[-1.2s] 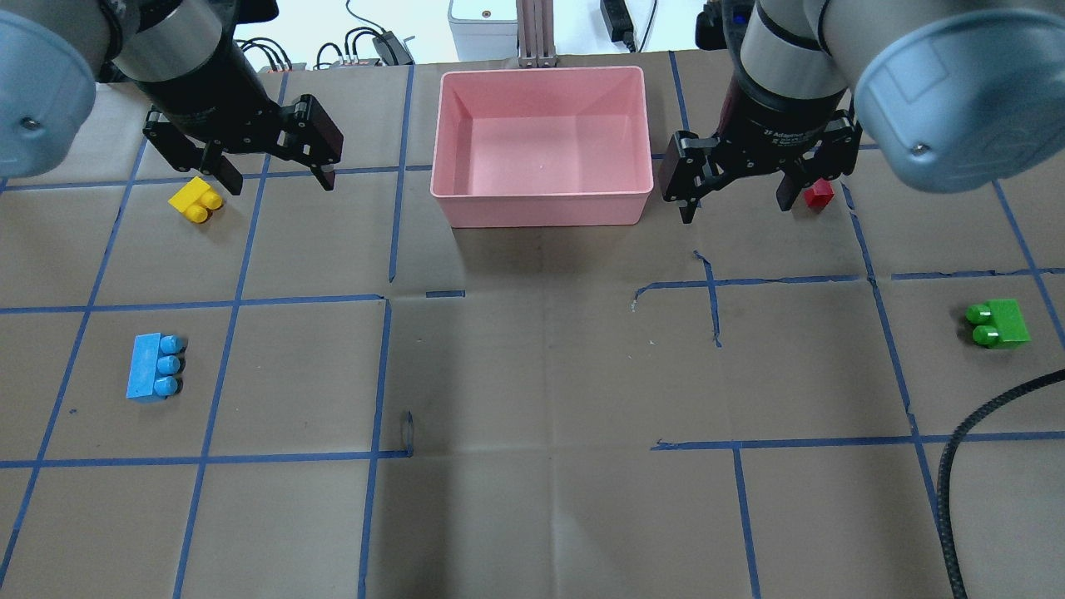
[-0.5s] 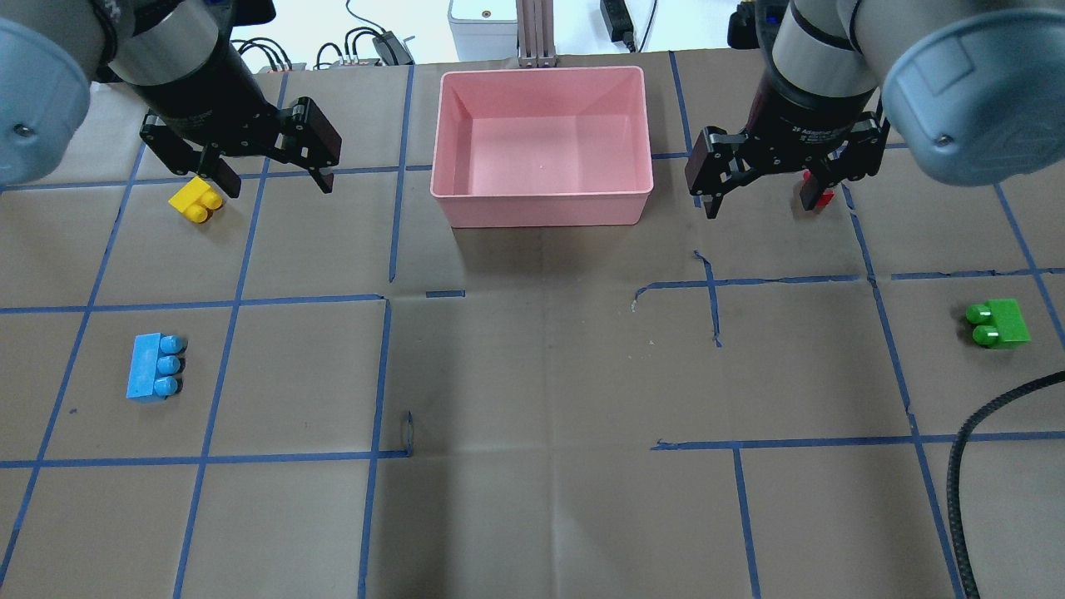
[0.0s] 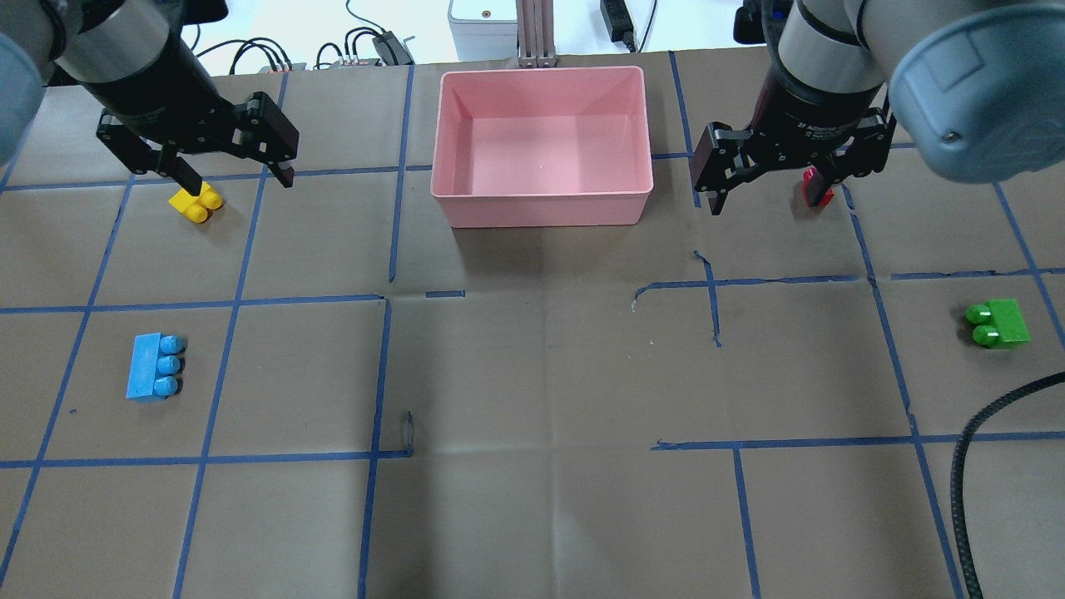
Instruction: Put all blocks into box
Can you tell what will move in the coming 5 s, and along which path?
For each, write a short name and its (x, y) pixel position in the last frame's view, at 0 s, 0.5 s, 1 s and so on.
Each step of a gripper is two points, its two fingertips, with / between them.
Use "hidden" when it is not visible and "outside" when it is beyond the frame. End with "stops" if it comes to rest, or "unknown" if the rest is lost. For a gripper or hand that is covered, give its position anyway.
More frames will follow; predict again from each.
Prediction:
blue block: (155, 366) (155, 366) (155, 366) (155, 366) (155, 366) (155, 366) (155, 366) (155, 366) (142, 356) (124, 342) (103, 247)
robot's left gripper: (202, 189)/(285, 181) (37, 210)/(116, 199) outside/(58, 238) (42, 290)/(110, 280) (82, 331)/(145, 319) (113, 354)/(171, 343) (128, 359)/(183, 348) (138, 365)/(189, 354) (148, 364)/(184, 357) (126, 339)/(163, 332) (83, 242)/(124, 236)
robot's right gripper: (716, 209)/(804, 202) (720, 210)/(808, 202) (722, 211)/(810, 202) (722, 212)/(810, 203) (779, 198)/(867, 187) (936, 182)/(1024, 168) (1032, 197)/outside (1001, 256)/outside (986, 284)/(1054, 279) (973, 306)/(1037, 302) (963, 318)/(1026, 314)

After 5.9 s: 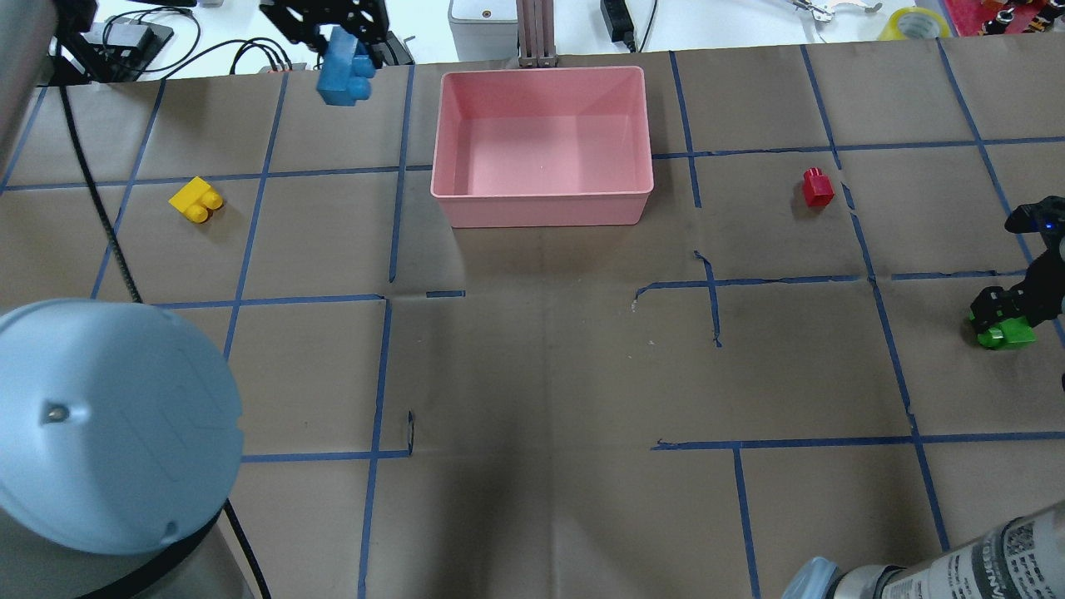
blue block: (346, 67) (467, 100) (495, 137) (508, 161) stops
green block: (1002, 324) (1037, 297) (995, 215) (881, 144) (687, 114) (577, 108) (539, 146) (536, 177) stops
robot's left gripper: (333, 65)/(375, 64) (458, 94)/(496, 96) (475, 117)/(514, 119) (440, 77)/(500, 76) (324, 44)/(390, 41) (162, 74)/(223, 81) (83, 103)/(126, 126) (118, 130)/(153, 155) (158, 158)/(191, 181) (175, 178)/(207, 200) (187, 200)/(216, 220)
robot's right gripper: (979, 328)/(1021, 325) (1010, 301)/(1055, 297) (1000, 205)/(1046, 196) (850, 140)/(888, 135) (662, 110)/(695, 111) (558, 112)/(587, 105) (518, 106)/(547, 96) (524, 99)/(567, 85) (675, 87)/(731, 72) (826, 115)/(887, 104) (813, 167)/(871, 164)

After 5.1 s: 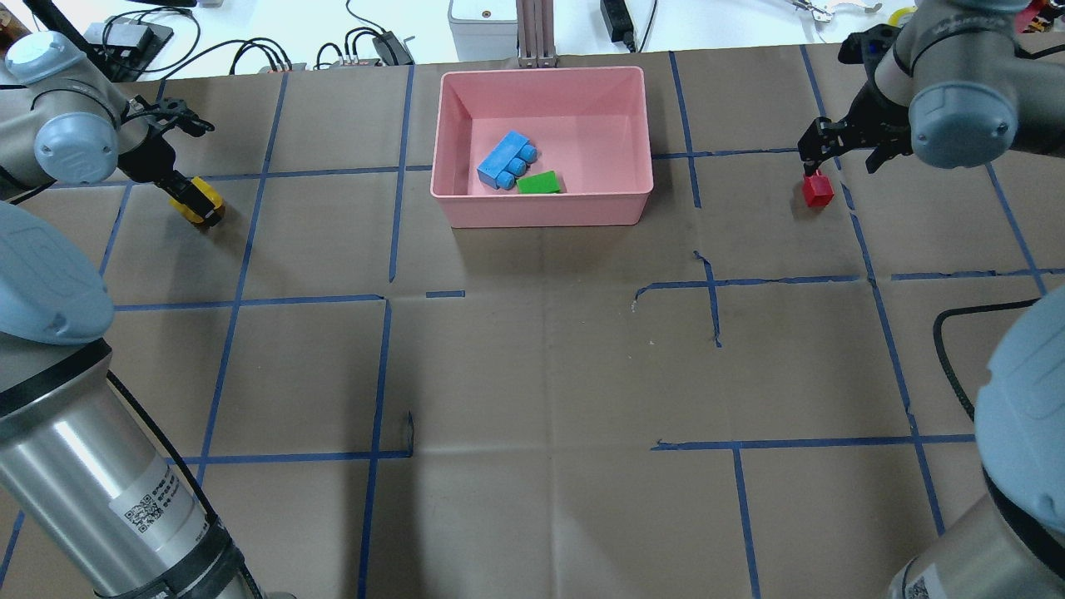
yellow block: (196, 200) (200, 200) (177, 164) (173, 97) (307, 63) (457, 84) (490, 125) (506, 133) (522, 141) stops
red block: (817, 188) (817, 188) (817, 188) (820, 185) (833, 167) (842, 130) (809, 90) (721, 62) (632, 35) (554, 136) (551, 154)
robot's left gripper: (187, 201)/(216, 221) (192, 205)/(212, 219) (165, 170)/(187, 186) (154, 101)/(184, 117) (301, 63)/(338, 67) (447, 94)/(485, 88) (469, 125)/(513, 118) (420, 85)/(480, 75) (293, 85)/(363, 76) (255, 162)/(332, 156) (239, 183)/(321, 181)
robot's right gripper: (810, 170)/(867, 167) (790, 193)/(842, 192) (788, 197)/(838, 195) (797, 202)/(830, 201) (819, 184)/(840, 182) (824, 145)/(846, 144) (796, 105)/(818, 104) (729, 57)/(751, 54) (618, 49)/(639, 45) (546, 84)/(574, 79) (544, 97)/(598, 88)

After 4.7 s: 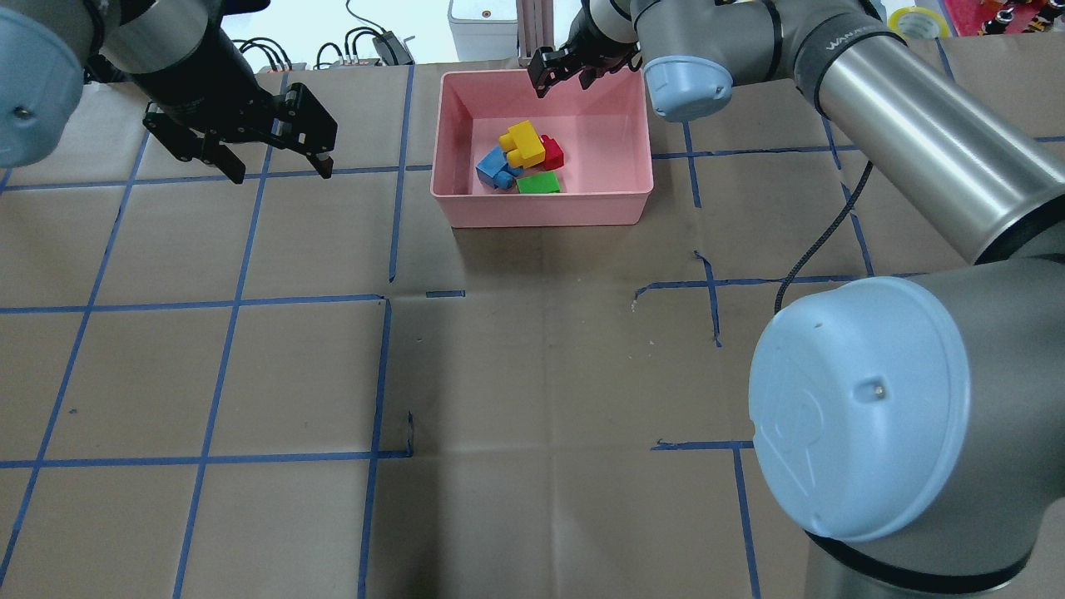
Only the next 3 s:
robot's right gripper: (539, 92)/(580, 85) (580, 100)/(635, 88) (680, 109)/(749, 91) (715, 164)/(805, 158) (719, 244)/(806, 238) (722, 256)/(809, 249) (732, 258)/(820, 249)

